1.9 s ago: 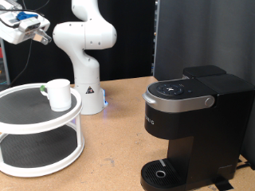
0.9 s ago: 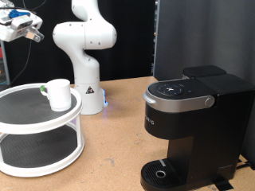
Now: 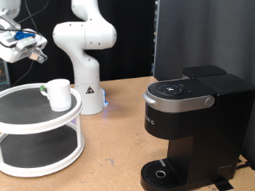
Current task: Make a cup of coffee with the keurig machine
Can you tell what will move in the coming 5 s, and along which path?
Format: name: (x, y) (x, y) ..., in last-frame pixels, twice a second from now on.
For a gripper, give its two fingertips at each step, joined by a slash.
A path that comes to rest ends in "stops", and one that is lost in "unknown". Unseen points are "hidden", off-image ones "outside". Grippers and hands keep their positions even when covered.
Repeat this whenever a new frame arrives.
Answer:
white mug: (59, 95) (59, 95) (59, 95) (59, 95) (58, 95) (58, 95) (57, 95) (60, 83) (64, 72) (71, 77) (87, 89)
robot gripper: (42, 61)/(46, 59) (41, 74)/(45, 70) (37, 83)/(49, 76) (34, 92)/(51, 84) (37, 93)/(50, 86) (40, 94)/(48, 89) (43, 96)/(47, 92) (46, 84)/(50, 81) (49, 75)/(53, 71) (57, 79)/(60, 75) (72, 90)/(75, 87)

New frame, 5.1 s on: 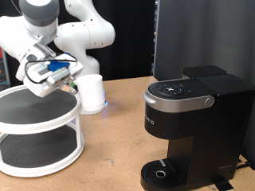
white mug: (90, 92) (106, 105) (107, 109) (112, 122) (116, 133) (120, 138) (122, 140) (123, 135) (125, 127) (128, 126) (131, 131)
robot gripper: (75, 93)/(78, 89) (90, 105)/(94, 101) (92, 108)/(95, 105) (96, 121)/(100, 117) (101, 132)/(104, 128) (104, 137)/(108, 133) (107, 139)/(110, 135) (108, 134)/(111, 131) (110, 127)/(113, 123) (113, 124)/(116, 121) (115, 129)/(119, 126)

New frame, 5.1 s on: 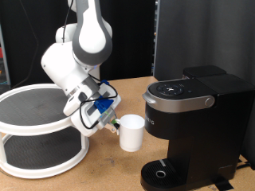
white mug: (131, 132) (131, 138) (137, 142) (145, 143) (153, 143) (152, 149) (152, 156) (155, 159) (156, 162) stops
robot gripper: (116, 131)/(119, 127) (116, 136)/(120, 132) (122, 138)/(125, 135) (129, 140)/(133, 136) (137, 140)/(140, 136) (137, 146)/(140, 143) (136, 153)/(140, 149) (140, 157)/(143, 153) (143, 160)/(146, 154) (139, 165)/(148, 151) (136, 156)/(144, 139)

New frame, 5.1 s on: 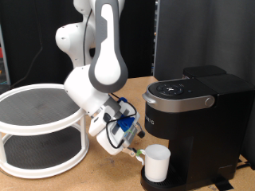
robot gripper: (135, 154)/(143, 136) (130, 142)/(138, 125) (125, 131)/(133, 114) (120, 117)/(128, 102) (122, 100)/(129, 84) (133, 78)/(138, 63) (140, 63)/(143, 50) (153, 60)/(149, 49) (160, 60)/(147, 52) (163, 61)/(144, 55) (168, 63)/(146, 54)

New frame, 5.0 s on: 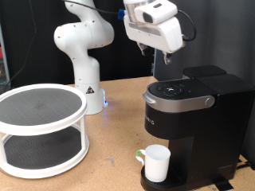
robot gripper: (168, 63)/(146, 54) (184, 60)/(165, 51) (181, 60)/(159, 49) (188, 58)/(164, 48) (189, 65)/(168, 56) (182, 76)/(170, 70) (173, 83)/(168, 81) (172, 86)/(167, 84) (171, 88)/(166, 86) (170, 90)/(166, 88) (167, 92)/(162, 90)

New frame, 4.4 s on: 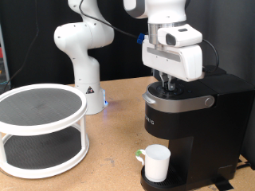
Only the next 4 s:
robot gripper: (171, 90)/(166, 88) (167, 92)/(163, 90) (165, 94)/(161, 91) (166, 95)/(162, 92) (166, 95)/(161, 92) (165, 95)/(161, 92) (164, 95)/(160, 92) stops

